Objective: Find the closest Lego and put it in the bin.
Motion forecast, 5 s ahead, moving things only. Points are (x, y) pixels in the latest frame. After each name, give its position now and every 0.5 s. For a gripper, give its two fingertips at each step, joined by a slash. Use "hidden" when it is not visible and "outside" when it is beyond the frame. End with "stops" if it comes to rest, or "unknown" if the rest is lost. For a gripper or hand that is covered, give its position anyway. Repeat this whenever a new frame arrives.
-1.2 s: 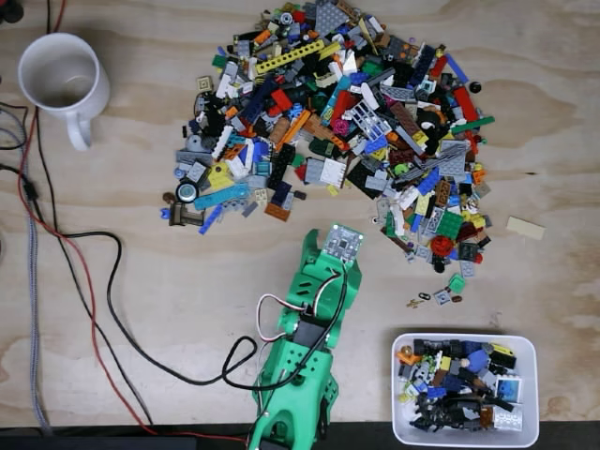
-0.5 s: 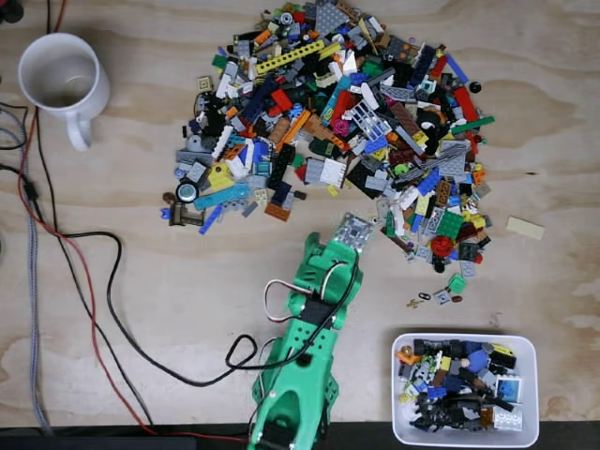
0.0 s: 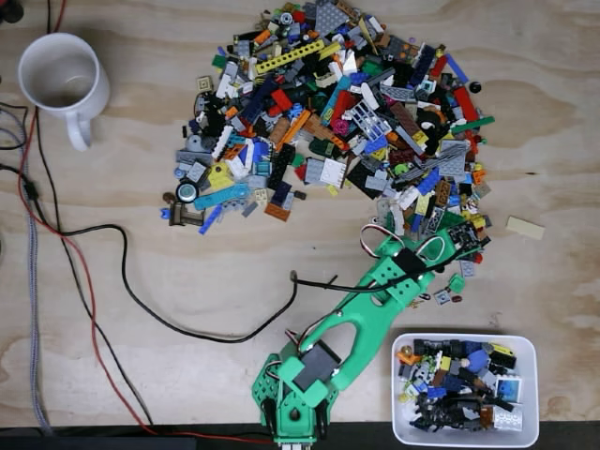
green Lego piece: (457, 283) (457, 283) hidden hidden hidden hidden hidden hidden hidden hidden (470, 293)
gripper: (390, 276)/(396, 296) (417, 283)/(418, 302) (423, 296)/(421, 316) (425, 295)/(423, 314) (434, 300)/(428, 317) (438, 298)/(430, 314) (447, 305)/(440, 314) (435, 295)/(427, 310) (432, 295)/(429, 304) (454, 294)/(452, 304) (457, 392)/(450, 406)

